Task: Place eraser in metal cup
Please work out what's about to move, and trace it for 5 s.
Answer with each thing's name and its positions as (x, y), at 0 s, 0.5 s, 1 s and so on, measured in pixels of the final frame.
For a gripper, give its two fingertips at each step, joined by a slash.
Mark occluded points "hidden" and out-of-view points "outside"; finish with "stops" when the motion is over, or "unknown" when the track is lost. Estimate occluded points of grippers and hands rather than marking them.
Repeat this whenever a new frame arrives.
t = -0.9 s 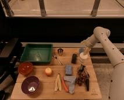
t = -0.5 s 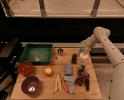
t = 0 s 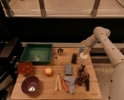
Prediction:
robot's right gripper: (85, 55)/(82, 44) (85, 55)/(82, 44) (85, 55)/(82, 44) (85, 54)/(81, 43) (82, 53)/(74, 44) (78, 53)/(70, 44) (76, 54)/(68, 45) (75, 55)/(68, 47) (78, 55)/(71, 46) (78, 55)/(71, 47) (77, 58)/(69, 50)

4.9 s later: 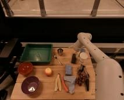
black eraser: (74, 59) (74, 59) (74, 59) (74, 59) (73, 59) (71, 56) (69, 48) (64, 45) (62, 47) (61, 49) (60, 49)
robot's right gripper: (77, 57)/(69, 49) (77, 58)/(69, 51) (79, 59)/(70, 53) (77, 59)/(72, 55) (75, 57)/(74, 56) (74, 55)/(74, 54) (73, 46)/(73, 46) (68, 43)/(68, 43) (65, 46)/(64, 44) (67, 50)/(62, 44) (67, 51)/(60, 43)

